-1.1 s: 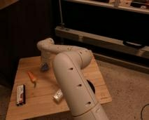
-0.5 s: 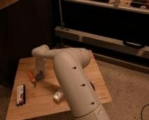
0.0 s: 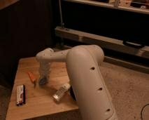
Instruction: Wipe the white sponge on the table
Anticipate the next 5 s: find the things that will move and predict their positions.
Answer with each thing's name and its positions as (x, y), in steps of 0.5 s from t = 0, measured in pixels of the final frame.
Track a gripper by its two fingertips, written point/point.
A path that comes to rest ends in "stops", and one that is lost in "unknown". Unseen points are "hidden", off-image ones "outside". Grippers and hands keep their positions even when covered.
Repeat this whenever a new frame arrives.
blue-grey sponge: (43, 81) (47, 85) (53, 86) (58, 82) (60, 77) (59, 72) (55, 69) (49, 70) (43, 73) (45, 80) (48, 85)
robot's right gripper: (44, 80)/(45, 80) (49, 84)/(50, 84) (54, 85)/(55, 85) (60, 80)/(61, 80) (62, 75)/(62, 75) (60, 71)/(61, 71) (57, 68)/(58, 68) (50, 67)/(51, 67) (43, 73)/(44, 72) (46, 79)/(47, 79) (49, 83)/(50, 83)

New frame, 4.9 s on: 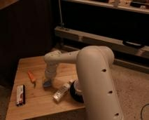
blue-grey sponge: (47, 84) (52, 86) (57, 83) (62, 78) (64, 71) (60, 66) (52, 66) (43, 71) (44, 79) (46, 84) (51, 86)
robot's right gripper: (48, 82)/(49, 82) (53, 84)/(54, 84) (60, 81)/(61, 81) (64, 77)/(65, 77) (66, 70)/(67, 70) (62, 65)/(62, 65) (54, 65)/(54, 65) (43, 69)/(44, 69) (45, 77)/(46, 77) (47, 83)/(48, 83) (52, 85)/(53, 85)

